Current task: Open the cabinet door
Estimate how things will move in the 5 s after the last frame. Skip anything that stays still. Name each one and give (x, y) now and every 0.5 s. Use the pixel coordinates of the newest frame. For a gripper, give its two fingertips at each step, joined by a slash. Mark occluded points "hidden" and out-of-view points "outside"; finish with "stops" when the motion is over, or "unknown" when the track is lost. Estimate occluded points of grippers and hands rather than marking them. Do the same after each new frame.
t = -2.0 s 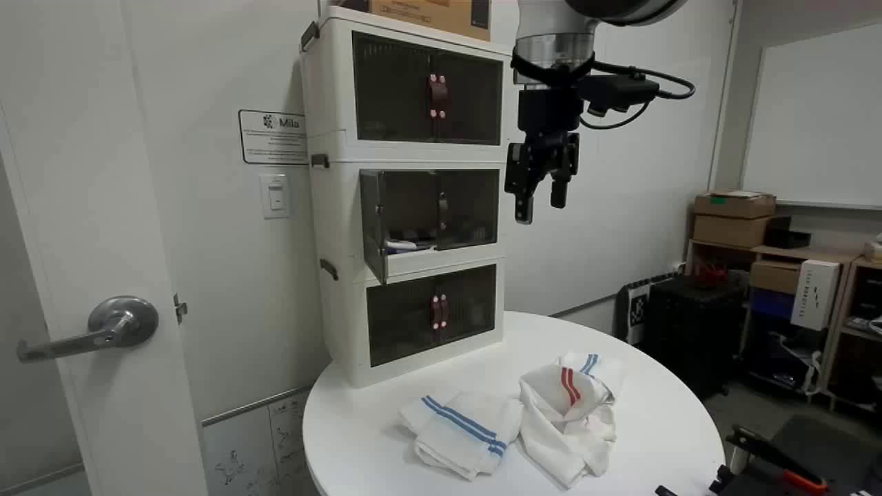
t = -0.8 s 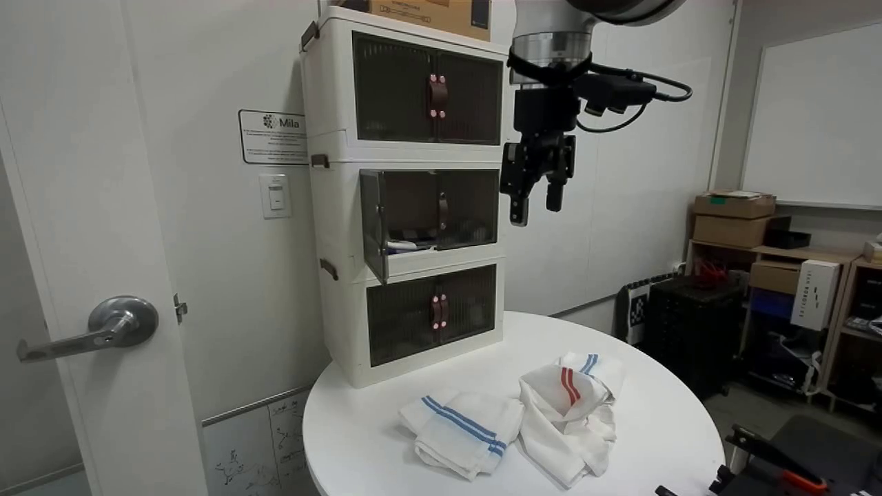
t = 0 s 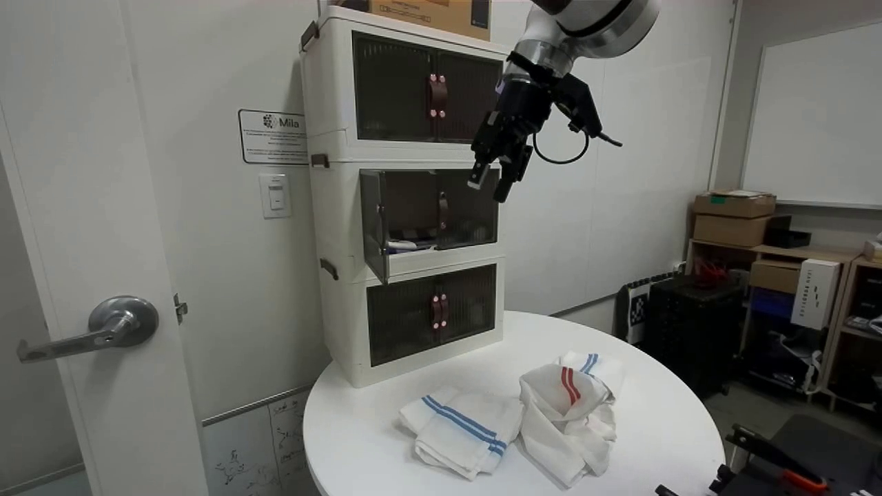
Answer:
gripper: (498, 203)/(475, 191) (505, 198)/(485, 181) (482, 210)/(469, 198) (475, 198)/(463, 186) (472, 197)/(461, 184) (470, 193)/(458, 181) (469, 194)/(458, 183) (465, 207)/(452, 198) (452, 210)/(439, 202) (442, 213)/(432, 207) (443, 213)/(437, 211)

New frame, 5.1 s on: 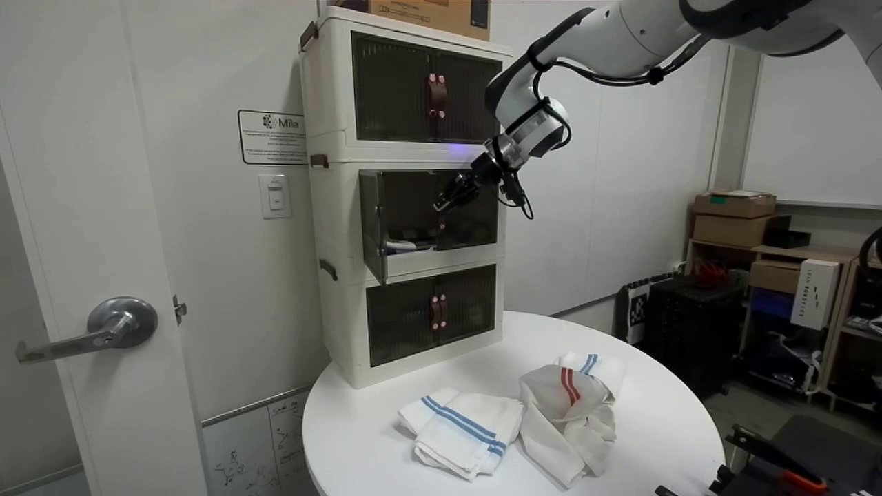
gripper: (442, 214)/(437, 211) (440, 217)/(435, 214) (445, 219)/(444, 219) (451, 224)/(449, 223) (458, 228)/(449, 224) (469, 221)/(450, 216) (480, 214)/(457, 208) (469, 187)/(444, 177) (478, 184)/(448, 178) stops

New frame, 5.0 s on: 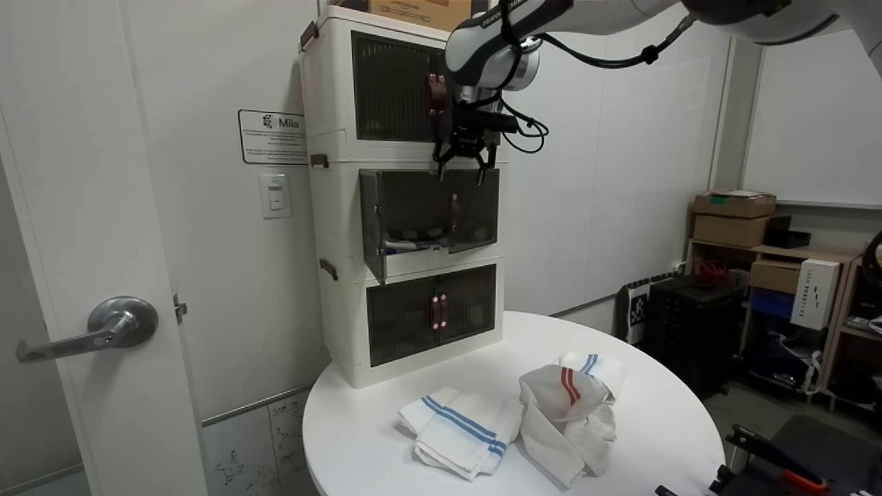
smoky translucent cabinet door with brown handle: (474, 209) (475, 210) (479, 211) (492, 212) (514, 211) (526, 210) stops
gripper: (478, 184)/(443, 180) (487, 187)/(453, 185) (506, 175)/(472, 175) (520, 190)/(487, 191) (537, 190)/(507, 192) (552, 182)/(532, 184) (550, 169)/(537, 171) (535, 129)/(516, 130) (481, 152)/(455, 149) (464, 187)/(432, 183) (489, 197)/(459, 194)

